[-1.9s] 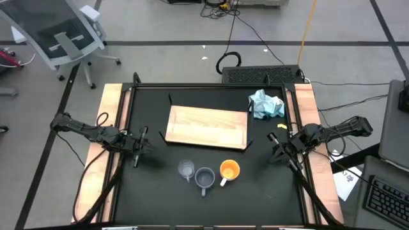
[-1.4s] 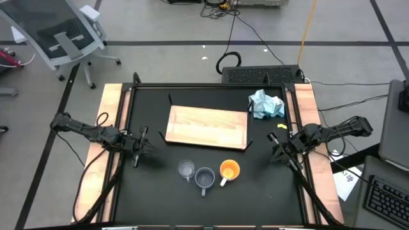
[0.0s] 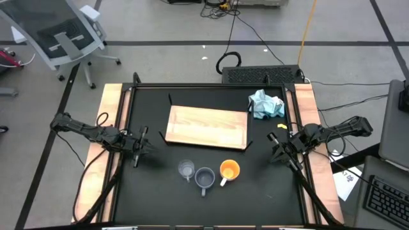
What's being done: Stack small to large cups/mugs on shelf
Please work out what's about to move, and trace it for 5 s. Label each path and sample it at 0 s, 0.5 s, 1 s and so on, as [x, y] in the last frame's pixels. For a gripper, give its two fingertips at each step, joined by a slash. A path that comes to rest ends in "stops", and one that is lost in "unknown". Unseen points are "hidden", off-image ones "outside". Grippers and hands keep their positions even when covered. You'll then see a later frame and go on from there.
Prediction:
right gripper: [268, 160]/[270, 162] [268, 160]/[270, 162] [268, 160]/[270, 162] [269, 159]/[271, 161] [270, 158]/[272, 160] [271, 157]/[272, 159] [269, 151]/[270, 152] [266, 149]/[267, 151] [251, 145]/[251, 147] [231, 141]/[232, 143] [223, 142]/[224, 144]

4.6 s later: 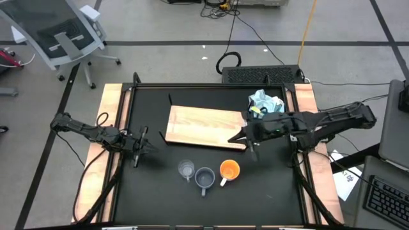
right gripper: [228, 141]/[228, 142] [222, 142]/[223, 144] [218, 148]/[225, 155] [216, 153]/[226, 161] [215, 157]/[228, 167] [213, 156]/[227, 166] [212, 155]/[227, 165] [217, 157]/[228, 164] [225, 160]/[228, 163] [226, 160]/[228, 162] [221, 156]/[223, 158]

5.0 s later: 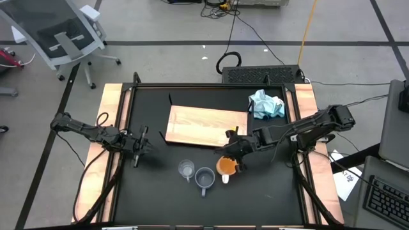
orange mug with white handle: [227, 167] [229, 164] [232, 159] [237, 153] [238, 154] [234, 154] [228, 151] [218, 142] [218, 127] [217, 124] [213, 123]
right gripper: [221, 156]/[223, 158] [224, 151]/[226, 153] [229, 145]/[231, 148] [237, 138]/[238, 141] [240, 138]/[241, 141] [236, 139]/[237, 142] [230, 135]/[231, 139] [219, 128]/[220, 131] [218, 114]/[218, 117] [216, 112]/[216, 115] [212, 111]/[211, 114]

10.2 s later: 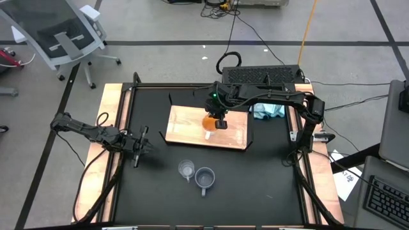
right gripper: [210, 111]/[208, 118] [210, 109]/[209, 117] [211, 106]/[210, 114] [220, 104]/[219, 111] [235, 109]/[235, 113] [239, 120]/[239, 122] [240, 125]/[240, 127] [242, 132]/[243, 134] [243, 134]/[244, 136] [245, 136]/[245, 138] [248, 141]/[249, 143]

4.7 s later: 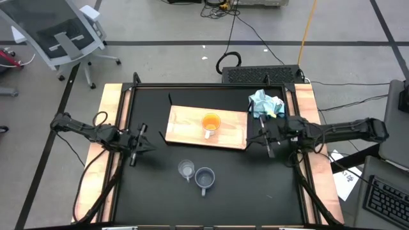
left gripper: [157, 147]/[157, 149] [157, 138]/[157, 140] [162, 118]/[163, 130] [189, 104]/[190, 117] [208, 101]/[208, 113] [212, 102]/[212, 114] [212, 102]/[211, 113] [210, 101]/[209, 112] [210, 103]/[209, 114] [211, 106]/[209, 117] [211, 109]/[209, 120]
right gripper: [245, 139]/[246, 141] [250, 143]/[251, 145] [250, 143]/[251, 145] [250, 143]/[251, 145] [250, 143]/[251, 145] [250, 143]/[251, 145] [253, 145]/[254, 147] [258, 149]/[259, 151] [262, 154]/[264, 155] stops

